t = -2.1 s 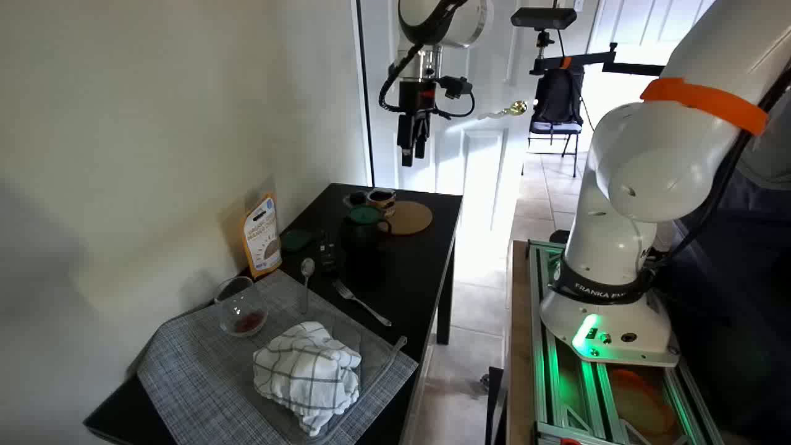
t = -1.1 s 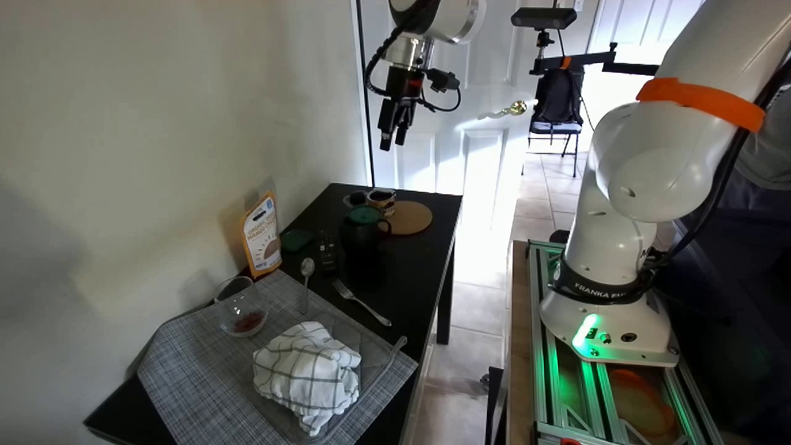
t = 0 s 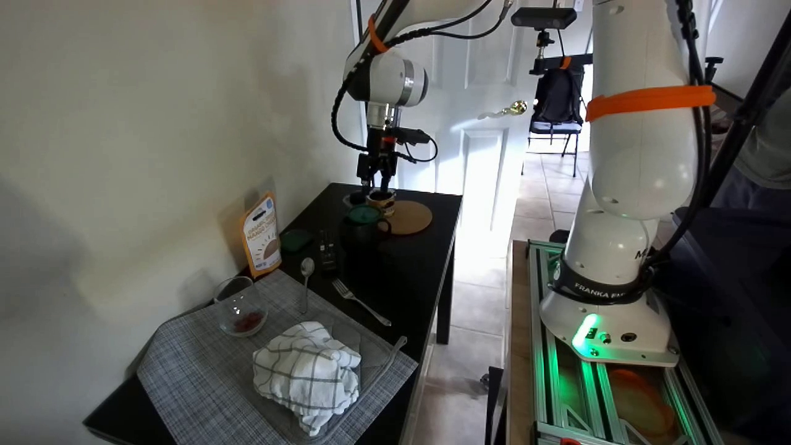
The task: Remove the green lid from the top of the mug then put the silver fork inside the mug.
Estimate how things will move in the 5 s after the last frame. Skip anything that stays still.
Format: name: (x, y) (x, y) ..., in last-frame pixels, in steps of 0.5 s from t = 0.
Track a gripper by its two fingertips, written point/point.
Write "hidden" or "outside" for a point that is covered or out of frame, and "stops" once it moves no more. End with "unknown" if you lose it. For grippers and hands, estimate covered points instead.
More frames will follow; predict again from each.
green lid: (365, 215) (365, 215) (365, 215) (357, 209) (348, 185) (341, 164) (347, 178) (343, 184) (335, 191) (326, 205) (328, 224)
gripper: (384, 192)/(367, 195) (374, 205)/(367, 207) (370, 208)/(364, 209) (365, 209)/(365, 209) (353, 179)/(353, 179) (359, 162)/(359, 162) (369, 176)/(368, 176) (356, 183)/(356, 184) (347, 186)/(347, 186) (342, 201)/(342, 201) (341, 210)/(335, 212)

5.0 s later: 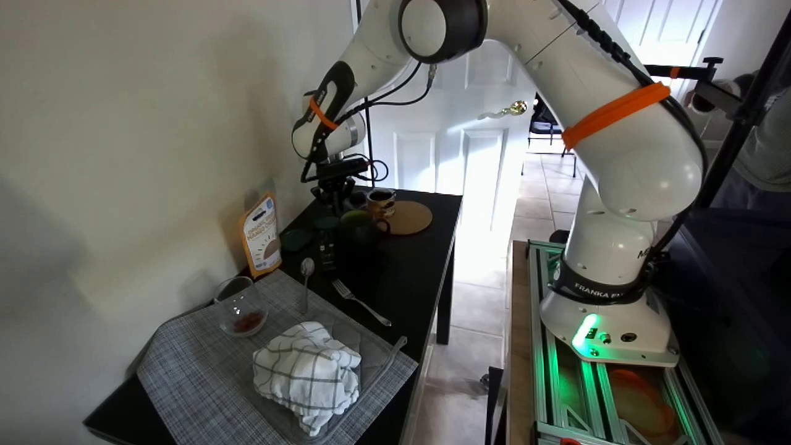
gripper: (341, 210)/(335, 212) (349, 202)/(329, 210) (361, 192)/(341, 204) (365, 189)/(352, 198) (369, 195)/(357, 200) (371, 213)/(356, 225) (381, 234)/(367, 252) (376, 240)/(354, 260) (386, 261)/(361, 283) (373, 276)/(349, 295) (363, 292)/(346, 308)

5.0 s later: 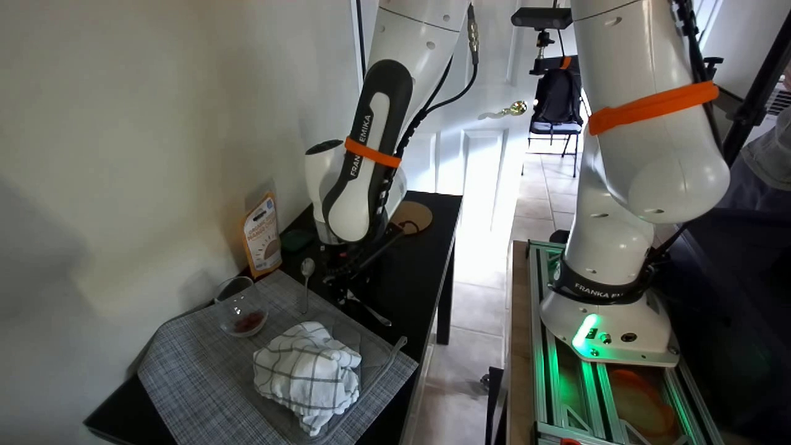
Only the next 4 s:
silver fork: (361, 303) (362, 301) (359, 297) (351, 276) (346, 235) (342, 191) (350, 181) (352, 192) (354, 213)
gripper: (363, 292)/(346, 308) (356, 297)/(352, 300) (352, 294)/(350, 296) (344, 266)/(342, 268) (325, 219)/(322, 220) (336, 178)/(333, 178) (347, 168)/(345, 168) (350, 182)/(347, 182) (351, 204)/(348, 205)

